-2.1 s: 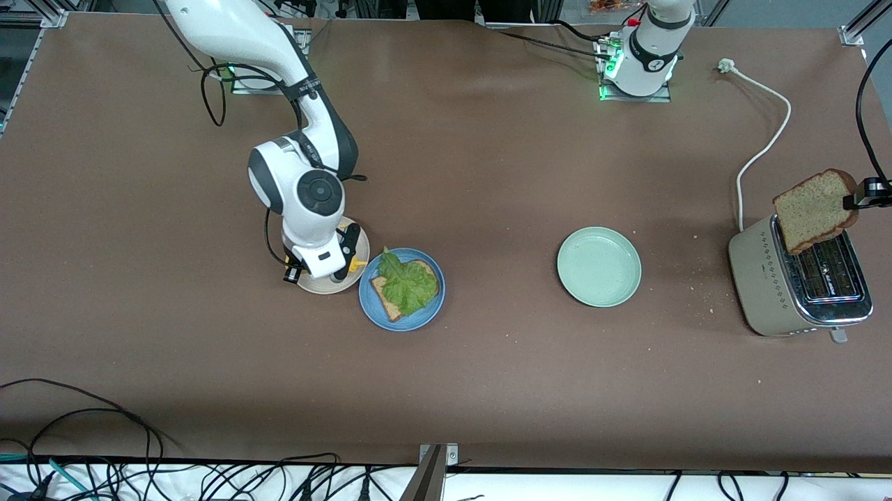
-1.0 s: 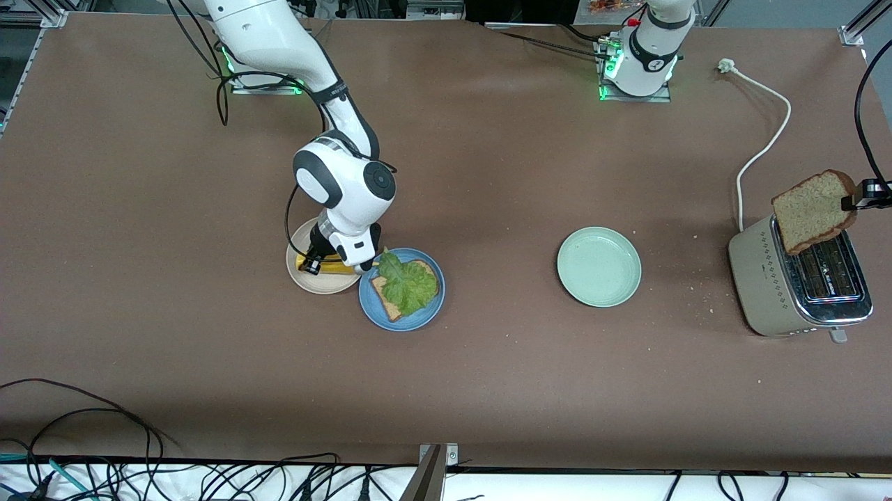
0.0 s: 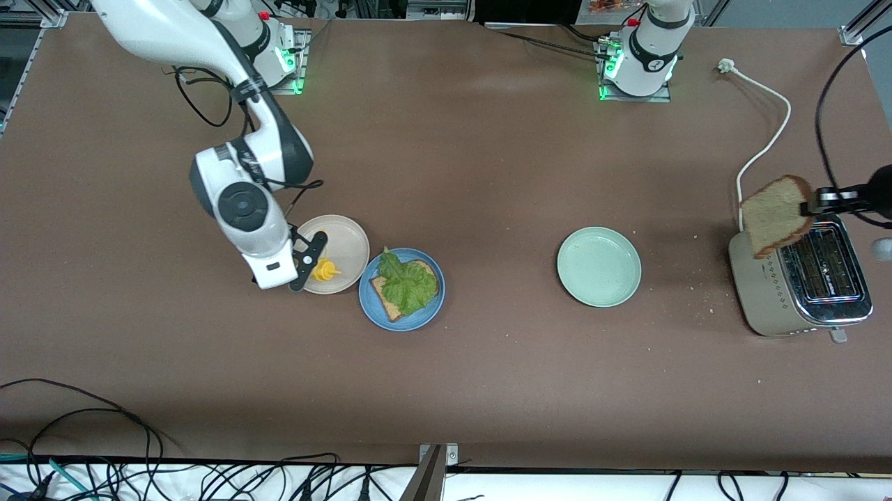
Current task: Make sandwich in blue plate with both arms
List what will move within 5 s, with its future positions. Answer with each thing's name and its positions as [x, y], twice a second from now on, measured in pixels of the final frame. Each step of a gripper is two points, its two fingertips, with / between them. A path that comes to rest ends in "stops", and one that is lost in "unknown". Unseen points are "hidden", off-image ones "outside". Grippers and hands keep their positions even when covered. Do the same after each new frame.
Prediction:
slice of brown bread: [776, 216] [681, 220] [587, 224] [494, 234] [448, 263] [421, 275] [405, 280] [398, 282] [400, 281] [395, 286] [392, 288]
yellow mustard bottle: [322, 269] [301, 268] [280, 267] [263, 266] [260, 264] [255, 260] stops
robot's left gripper: [802, 208]/[806, 208] [702, 205]/[706, 204] [607, 213]/[611, 212] [509, 225]/[513, 224] [460, 252]/[463, 250] [427, 264]/[430, 263] [406, 267]/[408, 265] [411, 271]/[413, 269] [409, 269]/[411, 268] [405, 275]/[407, 273] [400, 274]/[402, 272]
robot's right gripper: [277, 271]/[283, 259] [263, 272]/[268, 259] [263, 277]/[265, 263] [267, 279]/[267, 265] [268, 276]/[269, 263] [263, 278]/[263, 254] [229, 290]/[229, 254] [167, 307]/[175, 269] [141, 286]/[166, 254] [138, 256]/[178, 241] [111, 243]/[160, 230]

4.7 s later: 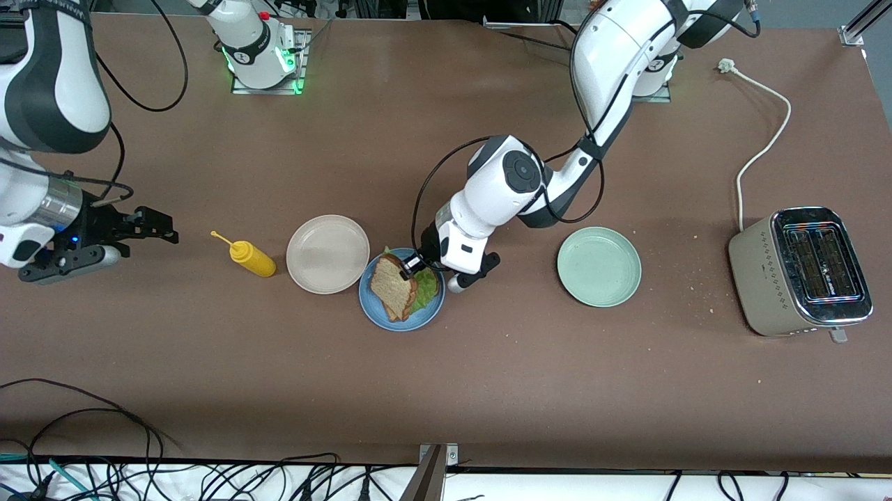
robot's left gripper: [401, 274]/[404, 273] [405, 278]/[408, 277] [414, 274]/[417, 273] [419, 269]/[422, 267] [424, 267]/[427, 266] [418, 271]/[434, 262] [426, 278]/[456, 260] [487, 261]/[524, 240] [595, 248]/[639, 231] [678, 240]/[728, 235] [742, 240]/[795, 240]
robot's right gripper: [128, 251]/[173, 239] [103, 226]/[155, 214] [77, 201]/[132, 192] [77, 201]/[132, 192] [74, 201]/[130, 192] [74, 203]/[130, 195] stops

